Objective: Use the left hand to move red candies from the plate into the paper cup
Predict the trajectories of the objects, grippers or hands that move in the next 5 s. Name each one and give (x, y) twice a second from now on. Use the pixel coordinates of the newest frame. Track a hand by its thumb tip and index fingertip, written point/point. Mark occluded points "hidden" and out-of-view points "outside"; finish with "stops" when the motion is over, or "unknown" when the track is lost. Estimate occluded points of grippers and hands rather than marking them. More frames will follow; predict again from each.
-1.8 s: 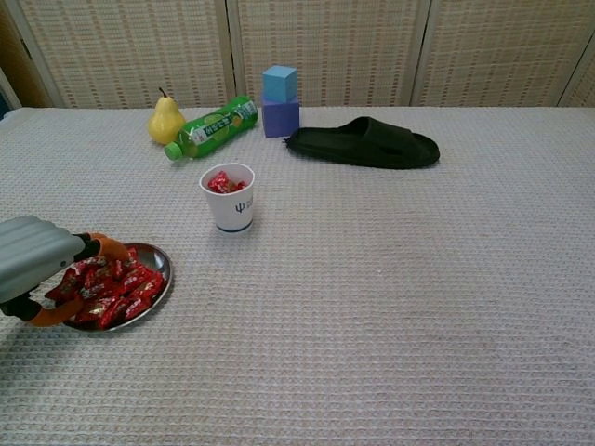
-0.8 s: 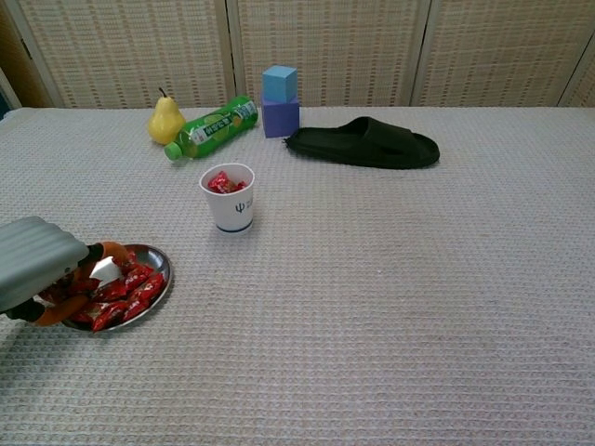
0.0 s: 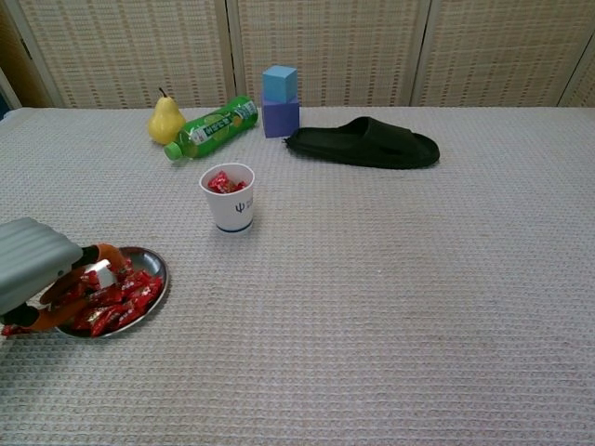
red wrapped candy: (74, 291) (78, 273) (178, 211) (230, 174) (232, 172) (235, 176) (229, 182) (223, 184) stops
left robot hand: (86, 301)/(121, 269) (90, 280)/(93, 271) (191, 218)/(195, 212) (245, 180)/(247, 174) (244, 179)/(258, 162) (236, 175)/(260, 145) (196, 187)/(233, 140) (90, 260)/(137, 194) (14, 326)/(58, 248) (7, 341)/(45, 272) (19, 338)/(52, 290)

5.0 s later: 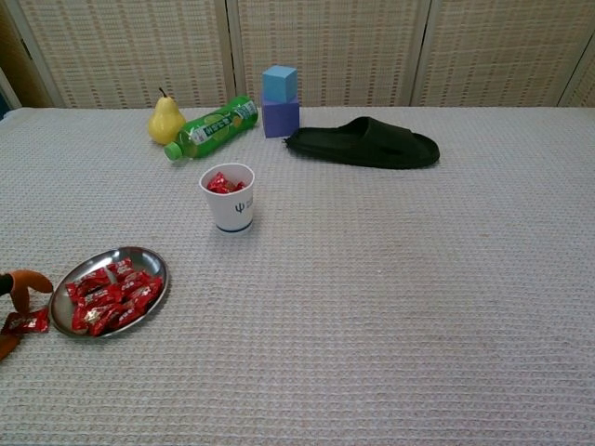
red wrapped candy: (25, 322) (24, 321) (21, 291) (135, 206) (216, 169) (226, 183) stops
left robot hand: (19, 338)/(52, 290) (20, 335)/(34, 311) (18, 305)/(33, 282) (131, 218)/(143, 198) (213, 174)/(227, 152) (209, 186)/(235, 148) (142, 249)/(184, 195) (75, 336)/(122, 285) (85, 346)/(125, 302) (97, 341)/(134, 300) (93, 337)/(129, 299)

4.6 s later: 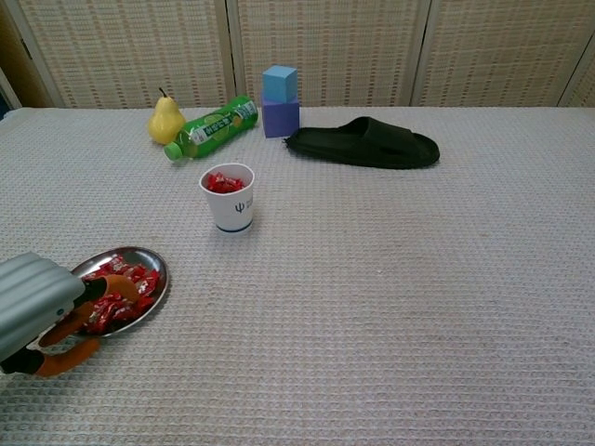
red wrapped candy: (104, 317) (102, 316) (101, 314) (99, 315) (95, 318) (99, 298) (148, 230) (211, 176) (234, 175) (240, 182) (240, 182)
left robot hand: (99, 340)/(136, 299) (92, 336)/(127, 299) (90, 330)/(124, 294) (87, 328)/(117, 297) (84, 329)/(107, 303) (87, 309)/(106, 285) (139, 241)/(153, 218) (207, 184)/(216, 166) (223, 174)/(241, 145) (157, 232)/(186, 195) (97, 287)/(130, 253)

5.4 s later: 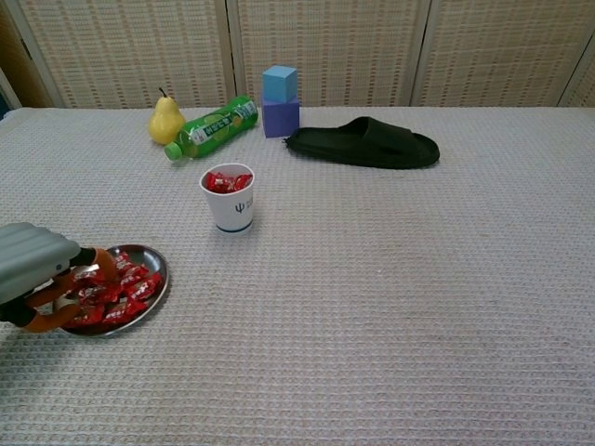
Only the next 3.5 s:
red wrapped candy: (99, 294) (103, 293) (100, 295) (93, 297) (91, 292) (127, 228) (192, 175) (223, 172)
left robot hand: (80, 307)/(112, 280) (94, 301)/(116, 283) (90, 302)/(112, 286) (85, 305)/(102, 287) (84, 301)/(98, 282) (121, 237)/(133, 219) (188, 183)/(197, 166) (220, 175)/(236, 152)

